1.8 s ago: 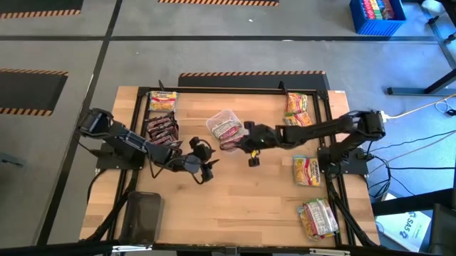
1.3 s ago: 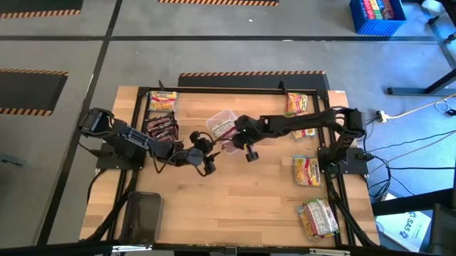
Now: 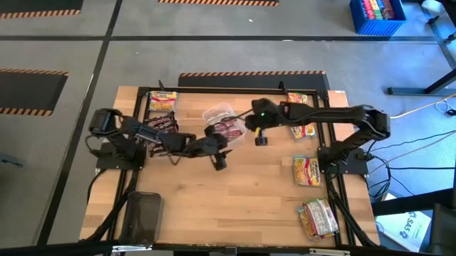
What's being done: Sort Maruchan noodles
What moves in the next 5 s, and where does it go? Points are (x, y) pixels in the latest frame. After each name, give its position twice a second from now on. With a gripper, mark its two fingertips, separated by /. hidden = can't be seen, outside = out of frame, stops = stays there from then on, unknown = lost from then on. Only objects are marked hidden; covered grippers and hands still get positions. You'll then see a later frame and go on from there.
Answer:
clear plastic container: (224, 124) (223, 124) (225, 127) (227, 130) (227, 134) (228, 139) (230, 142) (232, 146) stops
green Maruchan noodle packet: (224, 125) (224, 125) (225, 126) (227, 127) (227, 131) stops
green Maruchan noodle packet: (229, 132) (228, 132) (229, 135) (231, 139) (231, 144) (231, 148) (232, 151) (233, 154) stops
robot's left gripper: (229, 142)/(232, 150) (228, 143)/(231, 151) (227, 144)/(228, 147) (226, 155)/(226, 156) (226, 165)/(226, 166) (227, 166)/(227, 166) (227, 166)/(227, 167) (227, 170)/(227, 171) stops
robot's right gripper: (245, 126)/(245, 126) (249, 128)/(249, 128) (247, 136)/(247, 136) (241, 146)/(241, 145) (236, 153)/(236, 147) (235, 156)/(234, 148) (235, 151)/(235, 151) (234, 136)/(234, 136) (236, 128)/(236, 128) (237, 130)/(239, 123) (239, 152)/(238, 142)

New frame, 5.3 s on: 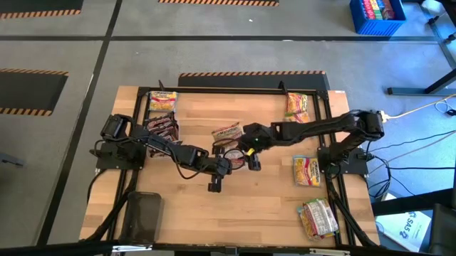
green Maruchan noodle packet: (234, 154) (234, 154) (234, 154) (233, 152) (233, 146) stops
robot's left gripper: (227, 172)/(227, 173) (228, 172)/(228, 173) (228, 173)/(228, 174) (228, 173)/(228, 174) (227, 175)/(227, 176) (227, 176)/(227, 176) (228, 173)/(228, 175) (228, 170)/(228, 174) (228, 166)/(228, 171) (222, 169)/(222, 174) (218, 170)/(218, 174)
robot's right gripper: (237, 159)/(236, 149) (234, 163)/(234, 153) (236, 164)/(236, 155) (237, 160)/(237, 160) (234, 146)/(234, 146) (239, 134)/(239, 134) (238, 138)/(238, 132) (241, 136)/(241, 128) (260, 148)/(259, 140) (287, 154)/(288, 147) (288, 166)/(293, 160)

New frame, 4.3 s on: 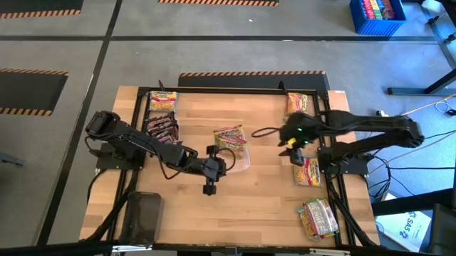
green Maruchan noodle packet: (321, 217) (321, 217) (321, 217) (321, 217) (321, 217) (321, 217) (321, 217) (321, 217) (321, 217) (309, 210) (289, 206)
robot's left gripper: (226, 170)/(226, 174) (218, 170)/(218, 175) (219, 175)/(219, 180) (219, 183)/(218, 188) (220, 181)/(219, 186) (220, 181)/(219, 186) (220, 180)/(219, 185) stops
robot's right gripper: (278, 155)/(278, 147) (291, 159)/(295, 153) (282, 183)/(284, 175) (294, 220)/(294, 209) (292, 211)/(293, 199) (307, 212)/(315, 201) (304, 213)/(311, 202) (307, 211)/(311, 204) (307, 206)/(307, 206) (290, 197)/(290, 197) (261, 189)/(261, 189)

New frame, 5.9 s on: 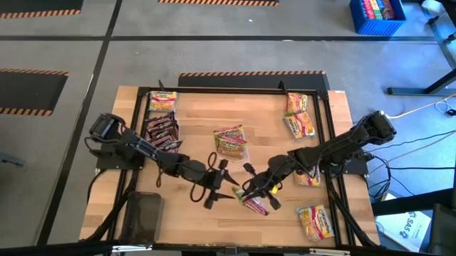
green Maruchan noodle packet: (251, 201) (248, 199) (247, 191) (246, 171) (244, 171) (243, 173) (242, 174) (234, 169) (231, 155) (230, 148) (232, 151)
robot's left gripper: (239, 187)/(235, 198) (245, 191)/(241, 203) (243, 190)/(241, 197) (235, 172)/(236, 178) (236, 172)/(237, 178) (236, 176)/(237, 182) (237, 174)/(237, 180) (223, 169)/(223, 177) (211, 175)/(211, 183) stops
robot's right gripper: (242, 200)/(242, 200) (239, 197)/(239, 197) (239, 188)/(237, 183) (248, 182)/(247, 166) (238, 181)/(239, 165) (237, 181)/(237, 164) (237, 181)/(237, 171) (237, 176)/(237, 170) (228, 157)/(227, 151) stops

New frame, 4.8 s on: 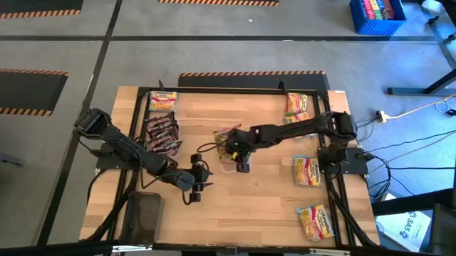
green Maruchan noodle packet: (296, 104) (296, 104) (296, 104) (296, 104) (296, 104) (296, 104) (296, 104) (296, 104) (294, 106) (282, 118) (272, 140)
yellow Maruchan noodle packet: (300, 124) (300, 124) (300, 124) (300, 124) (300, 124) (300, 124) (300, 124) (300, 124) (299, 125) (296, 133) (299, 145)
robot's right gripper: (231, 160)/(231, 154) (229, 158)/(230, 147) (231, 150)/(232, 139) (231, 149)/(233, 138) (249, 146)/(252, 134) (279, 127)/(286, 117) (284, 105)/(294, 101) (289, 100)/(298, 98) (285, 106)/(291, 104) (271, 120)/(275, 116) (268, 145)/(270, 140)

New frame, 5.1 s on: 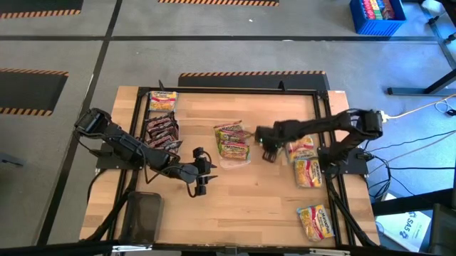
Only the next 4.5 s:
green Maruchan noodle packet: (270, 144) (262, 170) (256, 187) (252, 189) (248, 192) (246, 194) stops
yellow Maruchan noodle packet: (300, 148) (295, 159) (292, 166) (291, 168) (291, 170) stops
yellow Maruchan noodle packet: (309, 173) (312, 183) (313, 190) stops
robot's left gripper: (217, 168)/(218, 176) (217, 168)/(218, 176) (217, 172)/(217, 180) (220, 190)/(219, 198) (235, 197)/(234, 206) (236, 199)/(235, 207) (237, 200)/(235, 207) (236, 203)/(235, 211) (236, 193)/(236, 201) (235, 188)/(235, 196)
robot's right gripper: (269, 150)/(271, 144) (265, 177)/(266, 170) (248, 199)/(248, 193) (249, 195)/(249, 188) (251, 173)/(252, 169) (247, 175)/(250, 169) (245, 189)/(247, 178) (247, 192)/(249, 181) (246, 194)/(248, 183) (250, 197)/(251, 187)

